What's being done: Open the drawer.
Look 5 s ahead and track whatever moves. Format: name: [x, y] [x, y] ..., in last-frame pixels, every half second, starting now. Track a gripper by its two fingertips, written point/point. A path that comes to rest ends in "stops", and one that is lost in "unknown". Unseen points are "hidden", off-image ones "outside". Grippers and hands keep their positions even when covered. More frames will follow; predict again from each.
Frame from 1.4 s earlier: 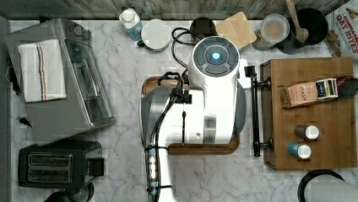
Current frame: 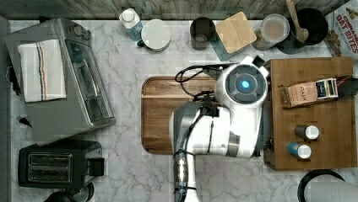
wooden drawer with black handle: [299, 116] [299, 116] [299, 116] [299, 116] [299, 116] [299, 116] [299, 116] [299, 116] [297, 116] [291, 116] [275, 116]
gripper: [241, 95]/[213, 96] [269, 100]/[241, 99] [276, 116]/[250, 113] [271, 118]/[246, 115] [267, 116]/[243, 113] [265, 113]/[241, 112] [263, 109]/[240, 108] [260, 111]/[237, 110] [257, 111]/[235, 112] [250, 111]/[228, 108] [229, 112]/[207, 110]

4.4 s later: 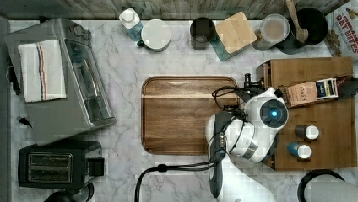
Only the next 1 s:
wooden drawer with black handle: [294, 116] [278, 116] [262, 117]
gripper: [253, 111]/[231, 108] [234, 112]/[211, 109] [216, 113]/[193, 113]

